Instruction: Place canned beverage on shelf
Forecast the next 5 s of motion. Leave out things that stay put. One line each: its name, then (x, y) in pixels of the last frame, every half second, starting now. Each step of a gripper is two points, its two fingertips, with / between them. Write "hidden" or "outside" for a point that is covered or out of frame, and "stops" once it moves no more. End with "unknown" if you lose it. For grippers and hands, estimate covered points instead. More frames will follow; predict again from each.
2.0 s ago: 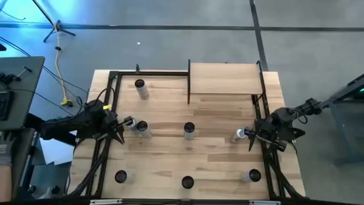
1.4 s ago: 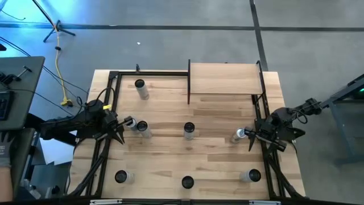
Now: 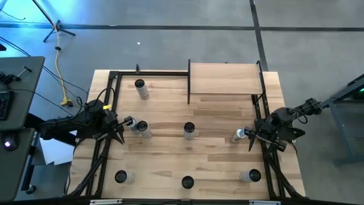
robot's right gripper: (262, 158)/(249, 151) (262, 158)/(249, 151) (262, 158)/(249, 151) (262, 158)/(249, 151) (262, 158)/(249, 151) (238, 137)/(234, 125) (239, 130)/(234, 121) (239, 125)/(233, 119) (246, 124)/(241, 118) (244, 127)/(248, 118) (244, 136)/(249, 126)

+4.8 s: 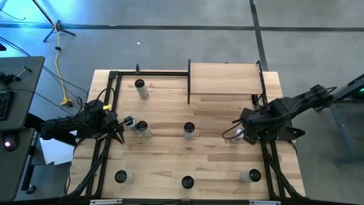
silver and blue beverage can: (239, 135) (239, 135) (239, 135) (238, 135) (236, 134) (234, 127) (233, 95) (237, 83) (242, 76) (247, 68) (247, 68)
robot's right gripper: (245, 134)/(249, 124) (240, 137)/(244, 127) (239, 141)/(243, 131) (238, 139)/(241, 130) (235, 139)/(238, 130) (233, 133)/(237, 125) (234, 96)/(240, 90) (242, 74)/(250, 70) (242, 71)/(250, 66) (247, 66)/(256, 63) (246, 65)/(255, 63)

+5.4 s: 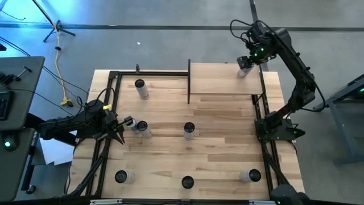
robot's right gripper: (244, 68)/(253, 65) (242, 69)/(250, 66) (240, 69)/(248, 66) (238, 71)/(249, 67) (244, 77)/(256, 74) (238, 76)/(249, 74) (237, 70)/(248, 69) (236, 68)/(247, 67) (240, 67)/(248, 67) (247, 63)/(255, 63) (249, 61)/(257, 62)

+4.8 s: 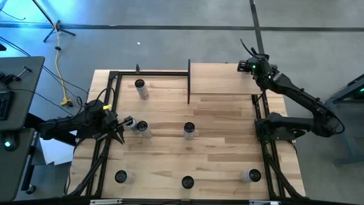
robot's right gripper: (248, 60)/(256, 61) (249, 60)/(257, 62) (249, 60)/(257, 62) (247, 61)/(258, 63) (247, 71)/(258, 73) (242, 99)/(252, 98) (235, 127)/(243, 125) (236, 155)/(247, 151) (251, 178)/(264, 174) (250, 175)/(263, 171) (249, 176)/(261, 172)

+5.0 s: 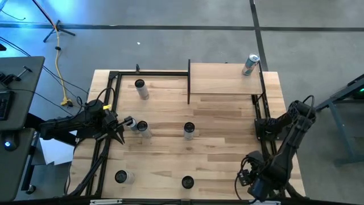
gray can with black top: (250, 176) (250, 176) (247, 173) hidden hidden (220, 115) (219, 116) hidden hidden hidden (220, 116)
robot's right gripper: (249, 176)/(261, 172) (248, 176)/(259, 172) (246, 172)/(255, 168) (232, 149)/(241, 144) (221, 122)/(230, 118) (217, 113)/(225, 109) (215, 115)/(225, 110) (216, 120)/(228, 115) (215, 123)/(229, 121) (214, 118)/(226, 119) (217, 116)/(226, 116)

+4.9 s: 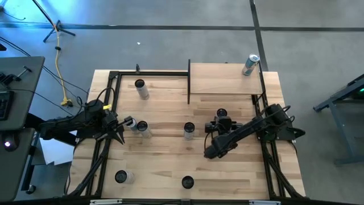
gray can with black top: (220, 117) (224, 108) (228, 99) (232, 91) (233, 81) (233, 72) hidden hidden hidden hidden hidden
robot's right gripper: (216, 116)/(227, 116) (217, 116)/(225, 116) (220, 112)/(228, 111) (231, 88)/(239, 87) (234, 76)/(242, 75) (232, 70)/(241, 70) (231, 63)/(239, 64) (232, 59)/(240, 59) (231, 58)/(239, 59) (233, 61)/(242, 62) (233, 61)/(242, 61)

